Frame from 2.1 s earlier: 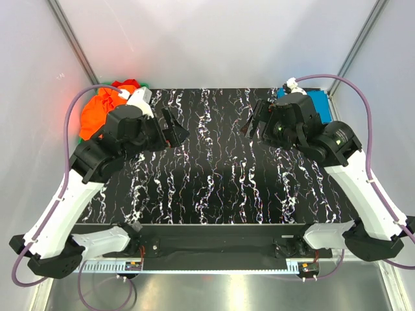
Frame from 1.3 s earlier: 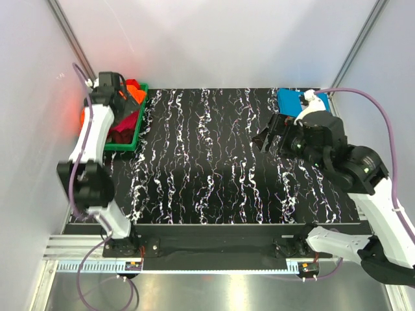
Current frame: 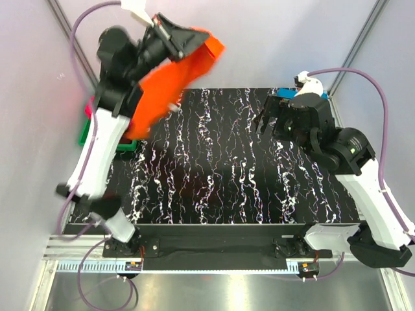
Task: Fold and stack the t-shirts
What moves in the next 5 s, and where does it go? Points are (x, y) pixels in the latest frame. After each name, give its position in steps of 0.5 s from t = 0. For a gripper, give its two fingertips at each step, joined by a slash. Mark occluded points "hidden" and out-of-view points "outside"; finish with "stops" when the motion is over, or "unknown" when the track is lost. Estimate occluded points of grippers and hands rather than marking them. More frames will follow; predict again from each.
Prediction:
orange t-shirt: (169, 83) (235, 175) (228, 171) (225, 166) stops
robot's left gripper: (205, 32)/(205, 32) (196, 137)/(196, 137) (186, 134)/(186, 134) (188, 118)/(188, 118) (188, 118)/(188, 118) (188, 120)/(188, 120) (189, 121)/(189, 121) stops
robot's right gripper: (256, 119)/(282, 123) (258, 135)/(280, 139) (247, 172)/(262, 170) (225, 177)/(236, 173) (207, 182)/(217, 176) (210, 176)/(217, 171) (207, 175)/(212, 172) (207, 174)/(210, 171) (209, 175)/(211, 174) (212, 173)/(213, 172) (211, 176)/(213, 175)

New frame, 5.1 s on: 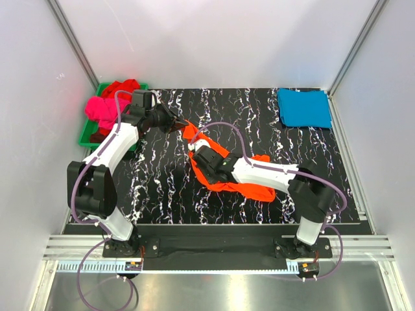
orange t-shirt: (226, 167) (226, 167) (226, 167) (223, 151) (219, 130) (212, 139) (213, 159) (215, 179) (216, 186) stops
robot's left gripper: (188, 124)/(188, 124) (188, 124)/(188, 124) (188, 125)/(188, 125) (184, 106)/(184, 106) (154, 54)/(154, 54) (138, 62)/(138, 62) (164, 85)/(164, 85) (223, 143)/(223, 143) (244, 154)/(254, 143) (182, 143)/(196, 134) (176, 158)/(192, 151)
robot's right gripper: (211, 177)/(213, 176) (211, 177)/(214, 175) (212, 174)/(212, 174) (218, 147)/(218, 147) (296, 90)/(296, 90) (240, 120)/(240, 120) (257, 147)/(257, 147) (279, 186)/(279, 186) (262, 172)/(269, 174) (259, 154)/(270, 157) (267, 154)/(272, 158)

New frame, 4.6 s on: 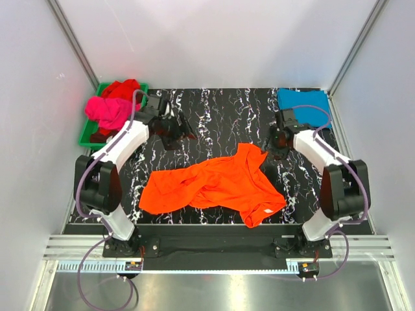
orange t-shirt: (217, 185) (217, 185) (217, 185) (217, 185) (218, 185) (219, 184) (219, 183) (220, 183) (220, 183) (226, 170) (227, 123)
robot's left gripper: (182, 148)/(197, 139) (176, 158)/(192, 152) (175, 160)/(191, 154) (175, 160)/(191, 154) (161, 171)/(175, 171) (158, 183)/(169, 186) (160, 187)/(167, 191) (161, 191)/(167, 194) (160, 190)/(163, 192) (162, 171)/(162, 171) (147, 101)/(147, 101)
robot's right gripper: (262, 153)/(273, 158) (265, 152)/(271, 157) (261, 150)/(265, 153) (266, 155)/(266, 155) (270, 154)/(270, 154) (273, 149)/(273, 149) (275, 144)/(275, 144) (276, 144)/(276, 144) (277, 144)/(277, 144) (282, 139)/(282, 139) (318, 58)/(318, 58)

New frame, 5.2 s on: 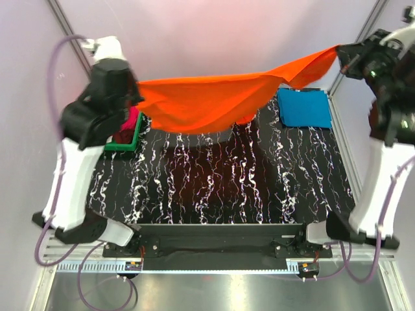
orange t-shirt: (224, 97) (228, 125) (228, 143) (225, 118) (230, 122) (237, 154) (220, 150) (210, 122) (223, 102) (228, 122) (218, 146)
robot's left gripper: (130, 87)/(130, 87) (74, 85)/(74, 85) (130, 87)/(130, 87) (120, 77)/(120, 77) (103, 93)/(103, 93) (136, 109)/(136, 109) (159, 106)/(159, 106) (146, 84)/(146, 84) (112, 53)/(112, 53) (97, 72)/(97, 72) (140, 78)/(140, 78)
robot's right gripper: (340, 47)/(340, 47) (386, 44)/(386, 44) (328, 69)/(328, 69) (341, 43)/(341, 43) (373, 71)/(373, 71) (347, 65)/(347, 65) (285, 96)/(285, 96) (290, 59)/(290, 59) (339, 30)/(339, 30) (380, 60)/(380, 60) (309, 55)/(309, 55)

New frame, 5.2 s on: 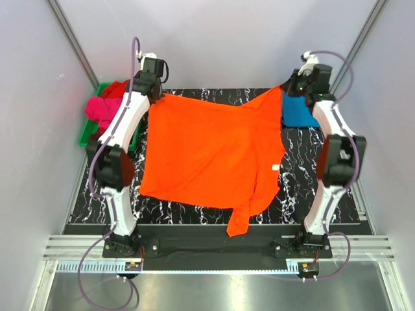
orange t-shirt: (214, 156) (207, 135) (205, 129) (217, 109) (255, 102) (287, 138) (276, 155) (236, 156) (219, 151) (217, 142) (217, 141)
robot's left gripper: (151, 95)/(151, 95) (149, 90)/(149, 90) (150, 95)/(150, 95) (134, 49)/(134, 49) (156, 77)/(156, 77) (173, 98)/(173, 98) (155, 111)/(155, 111) (151, 119)/(151, 119) (152, 105)/(152, 105) (153, 97)/(153, 97) (157, 107)/(157, 107)
robot's right gripper: (282, 86)/(282, 86) (267, 79)/(267, 79) (269, 89)/(269, 89) (328, 29)/(328, 29) (387, 47)/(387, 47) outside outside (288, 91)/(288, 91) (271, 76)/(271, 76) (267, 73)/(267, 73) (272, 90)/(272, 90)

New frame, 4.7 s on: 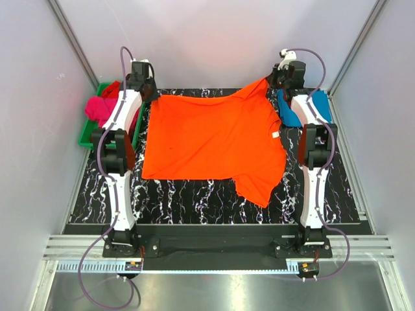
orange t-shirt: (217, 139) (217, 143) (218, 148) (219, 151) stops
robot's left gripper: (156, 98)/(156, 98) (154, 108)/(154, 108) (152, 110)/(152, 110) (150, 124)/(150, 124) (147, 132)/(147, 132) (141, 133)/(148, 133) (156, 114)/(163, 114) (166, 123)/(172, 122) (163, 125)/(170, 123) (157, 126)/(164, 124) (159, 126)/(166, 124)
robot's right gripper: (268, 79)/(268, 79) (277, 90)/(277, 90) (285, 113)/(285, 113) (280, 128)/(280, 128) (279, 137)/(279, 137) (278, 144)/(281, 145) (274, 115)/(277, 116) (273, 117)/(275, 118) (275, 120)/(276, 120) (282, 124)/(282, 124) (278, 123)/(280, 124)

